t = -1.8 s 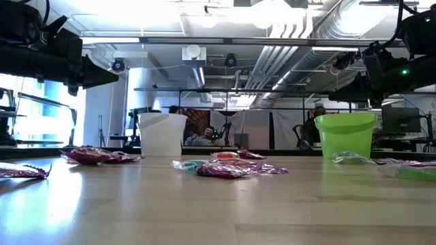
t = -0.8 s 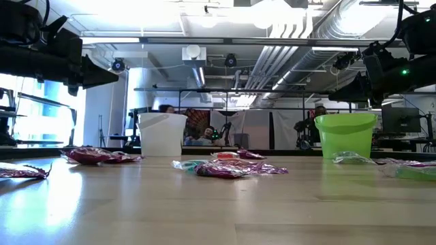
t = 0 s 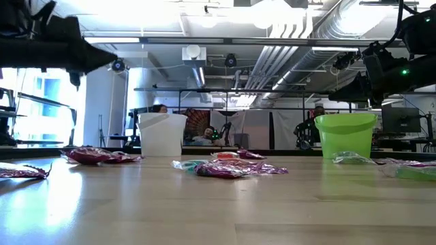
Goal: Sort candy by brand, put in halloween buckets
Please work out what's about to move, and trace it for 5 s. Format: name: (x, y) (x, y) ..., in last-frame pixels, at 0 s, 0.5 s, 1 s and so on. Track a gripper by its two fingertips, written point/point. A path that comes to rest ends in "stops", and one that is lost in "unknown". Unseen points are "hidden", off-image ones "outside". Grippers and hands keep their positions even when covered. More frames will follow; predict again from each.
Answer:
pink foil candy packet: (87, 156) (87, 156) (87, 156) (87, 156) (87, 156) (87, 156) (87, 153) (93, 128) (111, 93) (160, 75) (206, 63)
robot's left gripper: (118, 55)/(118, 55) (109, 14)/(109, 14) (134, 43)/(134, 43) (125, 77)/(125, 75) (113, 128)/(114, 123) (103, 152)/(102, 149) (96, 157)/(95, 156) (100, 127)/(100, 127) (123, 87)/(123, 87) (168, 79)/(168, 79) (204, 62)/(204, 62)
robot's right gripper: (329, 99)/(329, 99) (329, 99)/(329, 99) (329, 99)/(329, 99) (329, 99)/(329, 99) (329, 99)/(329, 99) (329, 99)/(329, 99) (329, 99)/(329, 99) (329, 99)/(329, 99) (329, 97)/(329, 97) (326, 76)/(326, 76) (317, 34)/(317, 34)

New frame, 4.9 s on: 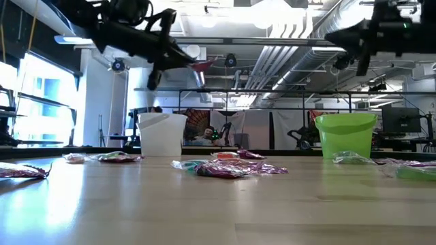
pink foil candy packet: (202, 65) (214, 54) (220, 31) (222, 21) (225, 21) (269, 39) (315, 71) (339, 100) (340, 113) hidden hidden
robot's left gripper: (199, 64)/(199, 64) (208, 61)/(208, 61) (218, 23)/(218, 23) (220, 18)/(220, 18) (220, 20)/(220, 16) (218, 34)/(220, 26) (218, 35)/(220, 27) stops
robot's right gripper: (323, 37)/(323, 37) (274, 31)/(276, 39) (231, 10)/(235, 26) (224, 16)/(226, 22) (225, 17)/(225, 17) (264, 30)/(264, 30) (328, 72)/(328, 72) (337, 95)/(337, 95) (340, 110)/(340, 110) (347, 123)/(347, 123) (349, 124)/(351, 124)

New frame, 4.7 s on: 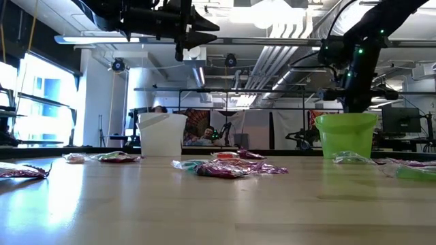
pink foil candy packet: (417, 165) (417, 165) (417, 165) (417, 165) (417, 165) (417, 165) (417, 164) (418, 164) (408, 140) (387, 127) (360, 123)
robot's left gripper: (218, 37)/(220, 30) (218, 37)/(220, 30) (217, 38)/(220, 31) (216, 44)/(218, 37) (215, 45)/(218, 38) stops
robot's right gripper: (349, 124)/(349, 124) (346, 124)/(353, 124) (323, 87)/(331, 88) (321, 75)/(321, 75) (360, 108)/(364, 111) (397, 154)/(398, 153) (415, 172)/(412, 170) (423, 169)/(422, 168) (395, 143)/(395, 143) (333, 85)/(333, 85) (332, 85)/(332, 85)

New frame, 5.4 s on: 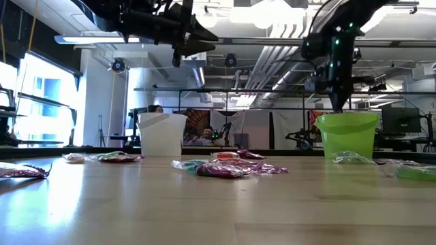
pink foil candy packet: (262, 168) (262, 168) (262, 168) (262, 168) (262, 168) (262, 168) (262, 168) (254, 166) stops
robot's left gripper: (216, 46)/(219, 39) (216, 46)/(218, 39) (215, 45)/(216, 37) (213, 51)/(213, 50) (217, 50)/(217, 50) (216, 52)/(216, 52) (213, 62)/(213, 62) (213, 62)/(213, 62) (215, 61)/(215, 61) (216, 59)/(216, 59) (207, 69)/(207, 69)
robot's right gripper: (337, 113)/(337, 113) (338, 112)/(345, 110) (315, 68)/(319, 69) (281, 66)/(282, 66) (281, 77)/(284, 84) (262, 103)/(269, 113) (277, 150)/(280, 151) (272, 174)/(273, 171) (273, 171)/(273, 171) (248, 130)/(250, 131) (253, 119)/(261, 123)

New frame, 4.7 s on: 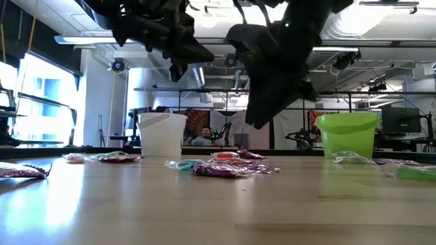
pink foil candy packet: (253, 167) (253, 167) (253, 167) (253, 167) (253, 167) (274, 165) (274, 165) (275, 165) stops
robot's left gripper: (213, 59)/(213, 59) (203, 80)/(203, 80) (202, 85)/(202, 85) (202, 85)/(202, 85) (202, 85)/(202, 85) (202, 85)/(202, 85) (202, 85)/(202, 85) (200, 89)/(200, 89) stops
robot's right gripper: (250, 123)/(257, 126) (247, 119)/(254, 123) (234, 120)/(243, 127) (240, 157)/(250, 160) (245, 168)/(248, 169) (261, 145)/(261, 145) (257, 138)/(260, 140) (259, 161)/(257, 159) (259, 161)/(259, 160) (258, 160)/(258, 160) (272, 147)/(277, 148)

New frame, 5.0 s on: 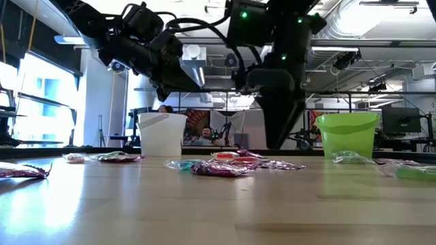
pink foil candy packet: (278, 165) (278, 165) (278, 165) (278, 165) (278, 165) (278, 165) (277, 163) (267, 158) (267, 165) stops
robot's right gripper: (272, 147)/(277, 148) (282, 148)/(290, 148) (265, 144)/(273, 147) (274, 146)/(275, 146) (269, 150)/(269, 150) (294, 150)/(303, 152) (285, 174)/(296, 173) (292, 173)/(293, 173) (276, 140)/(276, 140) (255, 139)/(269, 145) (257, 166)/(274, 166)

